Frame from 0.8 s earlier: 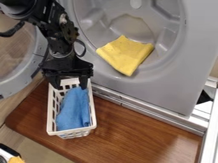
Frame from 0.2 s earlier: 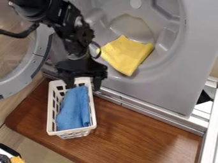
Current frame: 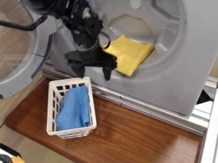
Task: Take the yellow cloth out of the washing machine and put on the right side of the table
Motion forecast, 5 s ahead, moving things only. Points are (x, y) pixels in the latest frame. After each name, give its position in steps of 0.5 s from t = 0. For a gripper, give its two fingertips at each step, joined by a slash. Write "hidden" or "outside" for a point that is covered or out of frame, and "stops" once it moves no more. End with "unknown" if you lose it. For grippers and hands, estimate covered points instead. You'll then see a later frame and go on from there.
yellow cloth: (125, 54) (126, 54) (131, 52) (134, 51) (133, 59) (131, 65) (132, 87) (132, 123) (131, 146) (143, 146) (143, 146)
black robot gripper: (81, 77)/(108, 80) (100, 67)/(123, 68) (111, 61)/(126, 61) (116, 59)/(123, 60) (113, 65)/(119, 65) (109, 69)/(115, 69) (117, 93)/(125, 92) (126, 122)/(134, 122) (134, 143)/(141, 145) (146, 141)/(153, 142) (148, 144)/(159, 146)

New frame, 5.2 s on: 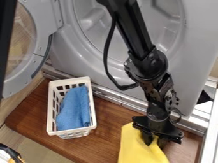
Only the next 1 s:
yellow cloth: (142, 146) (135, 144) (134, 144)
black robot gripper: (148, 145)/(161, 148) (140, 135)/(164, 144) (142, 119)/(170, 130)

